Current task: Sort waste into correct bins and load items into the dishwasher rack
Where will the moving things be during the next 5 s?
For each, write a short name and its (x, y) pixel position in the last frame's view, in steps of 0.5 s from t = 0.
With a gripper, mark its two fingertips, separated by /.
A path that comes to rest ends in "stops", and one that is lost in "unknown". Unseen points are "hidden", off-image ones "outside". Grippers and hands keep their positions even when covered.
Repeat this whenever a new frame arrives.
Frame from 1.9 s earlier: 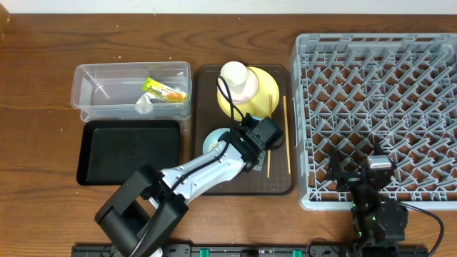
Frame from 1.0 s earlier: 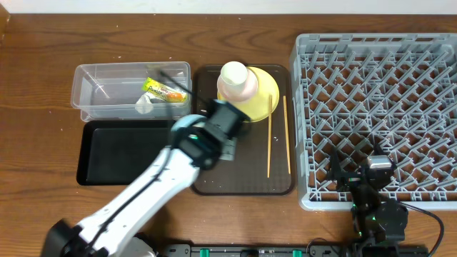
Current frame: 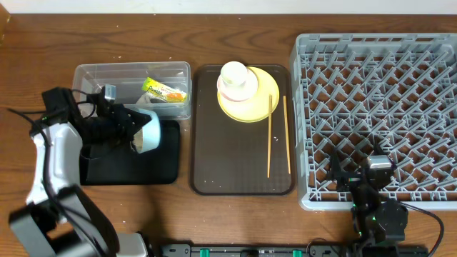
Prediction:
light blue bowl: (146, 131) (142, 126) (131, 138) (136, 141) (138, 142) (130, 131) (171, 141) (200, 146) (213, 145) (225, 144) (227, 145)
rice food scraps: (136, 141) (134, 148) (134, 153) (134, 153) (134, 153) (134, 153) (132, 151) stops
robot's left gripper: (149, 117)/(149, 117) (134, 114)/(134, 114) (122, 128)/(122, 128) (125, 130)/(124, 130) (126, 131)/(125, 130) (127, 119)/(127, 119) (187, 140)/(188, 140) (230, 146)/(231, 146) (241, 146)/(241, 146) (236, 142)/(246, 144) (230, 135)/(246, 136)

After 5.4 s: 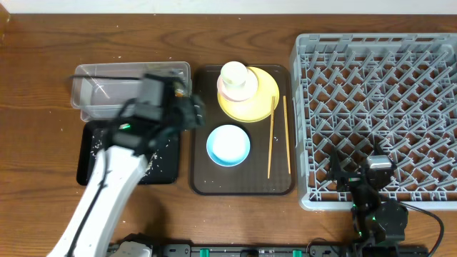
wooden chopstick: (271, 138) (271, 138) (271, 138) (271, 138) (271, 138) (271, 138) (271, 138) (271, 138) (269, 138) (268, 138) (279, 125)
robot's left gripper: (173, 110)/(199, 104) (148, 107)/(178, 95) stops
robot's right gripper: (332, 147)/(372, 144) (331, 148)/(370, 145) (342, 140)/(383, 143) (269, 122)/(297, 123) (256, 132)/(264, 133) (263, 130)/(273, 129) (270, 129)/(276, 129) (266, 131)/(275, 131) (264, 133)/(275, 133) (268, 134)/(268, 134) (270, 112)/(270, 112)

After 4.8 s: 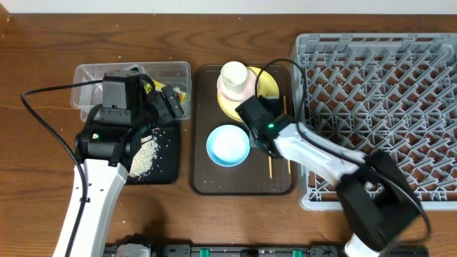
wooden chopstick: (269, 136) (295, 107) (313, 114) (315, 120) (313, 128) stops
robot's right gripper: (268, 129)/(268, 129) (294, 103)/(294, 103) (313, 107)/(313, 107) (315, 115)/(315, 115) (313, 115)/(317, 115) (306, 101)/(309, 101) (272, 108)/(279, 106) (264, 111)/(273, 110) (265, 123)/(279, 121) (269, 128)/(284, 127) (271, 134)/(284, 132)

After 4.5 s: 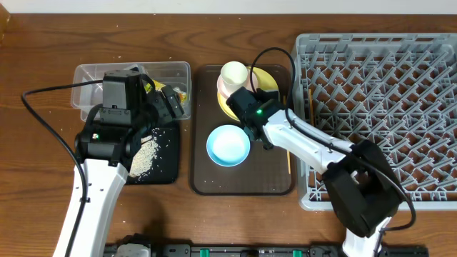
wooden chopstick: (287, 135) (287, 135) (286, 135) (284, 135) (282, 135) (279, 135) (277, 135) (276, 134) (278, 135) (281, 135) (290, 123)
robot's right gripper: (269, 128)/(284, 127) (271, 134)/(284, 132) (274, 132)/(288, 131) (274, 133)/(288, 132) (268, 135)/(282, 136) (272, 136)/(279, 136) (274, 136)/(279, 136) (276, 135)/(278, 135) (277, 135)/(277, 135) (280, 136)/(280, 136) (290, 121)/(290, 121)

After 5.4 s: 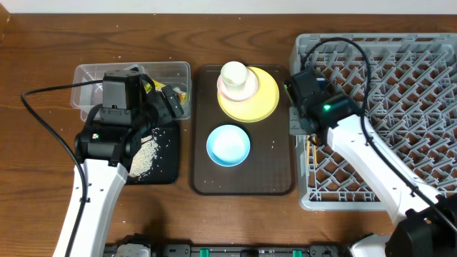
robot's right gripper: (310, 121)/(310, 121) (314, 120)/(314, 120) (317, 119)/(317, 119) (317, 119)/(320, 118) (317, 118)/(318, 118) (276, 110)/(277, 110) (234, 132)/(235, 131) (205, 157)/(208, 154) (208, 158)/(211, 155) (213, 161)/(218, 158) (223, 166)/(226, 163)

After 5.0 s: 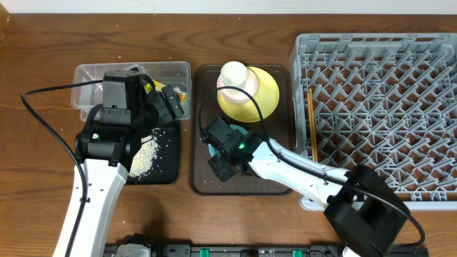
light blue bowl: (230, 145) (246, 146) (246, 146) (247, 147) (248, 147) (248, 147) hidden hidden hidden (293, 55) (313, 56)
robot's right gripper: (223, 166)/(226, 163) (233, 164)/(236, 162) (231, 162)/(237, 159) (234, 165)/(238, 162) (231, 163)/(236, 160) (232, 162)/(236, 160) (230, 161)/(234, 158) (234, 157)/(234, 157) (234, 138)/(234, 138) (285, 54)/(285, 54) (319, 49)/(319, 49)

